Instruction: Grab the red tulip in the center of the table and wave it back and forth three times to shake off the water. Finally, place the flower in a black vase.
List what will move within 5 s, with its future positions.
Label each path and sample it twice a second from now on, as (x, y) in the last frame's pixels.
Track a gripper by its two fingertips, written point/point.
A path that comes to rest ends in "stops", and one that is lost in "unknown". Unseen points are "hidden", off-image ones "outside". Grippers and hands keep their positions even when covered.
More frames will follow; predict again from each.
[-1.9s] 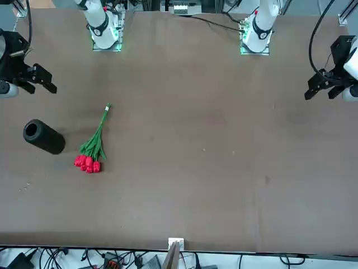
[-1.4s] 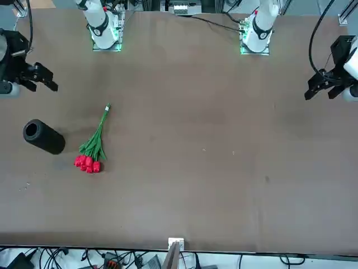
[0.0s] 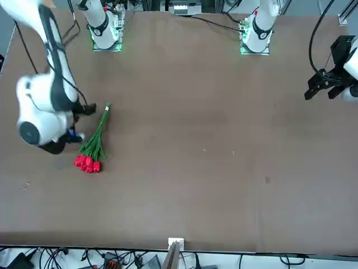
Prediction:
left gripper: (95, 108)/(80, 108) (107, 130)/(92, 128) (107, 133)/(92, 131) (107, 135)/(92, 132) (106, 135)/(92, 132) (107, 134)/(92, 131) (107, 134)/(92, 131) (106, 135)/(92, 132) (106, 133)/(93, 130) (105, 133)/(93, 130) (103, 132)/(95, 130)

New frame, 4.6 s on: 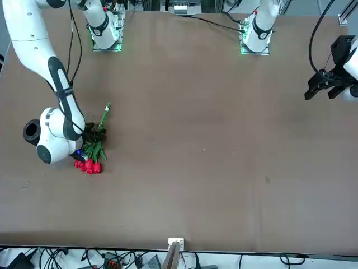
red tulip bouquet: (93, 146) (92, 146) (90, 148) (71, 156) (42, 158) (8, 133) (5, 125) (7, 127) (23, 129) (32, 119) (7, 113)
left gripper: (105, 133)/(93, 130) (102, 132)/(96, 130) (101, 133)/(95, 131) (89, 140)/(83, 136) (69, 143)/(63, 137) (26, 134)/(23, 123) outside outside (51, 134)/(52, 122) (66, 124)/(67, 111) outside

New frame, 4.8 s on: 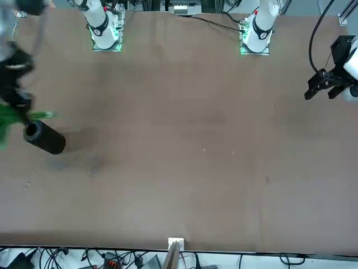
red tulip bouquet: (8, 119) (10, 111) (22, 114) (20, 111) (10, 105) (13, 106) (19, 109) (32, 100) (11, 106) (7, 114) (7, 122)
left gripper: (29, 124)/(28, 111) outside (62, 118)/(61, 105) (55, 114)/(54, 101) outside outside (54, 112)/(53, 99) (70, 104)/(70, 91) (4, 115)/(3, 101) outside outside

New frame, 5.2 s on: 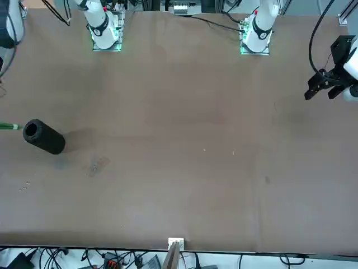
red tulip bouquet: (9, 127) (11, 127) (10, 130) (8, 129) (9, 134) (13, 135) (21, 124) stops
left gripper: outside (4, 132)/(5, 122) (11, 135)/(11, 125) (20, 138)/(20, 129) (22, 136)/(15, 126) (18, 125)/(6, 116) (14, 97)/(4, 89) (35, 83)/(18, 75) (60, 87)/(39, 87) (68, 90)/(44, 95) (68, 94)/(44, 98)

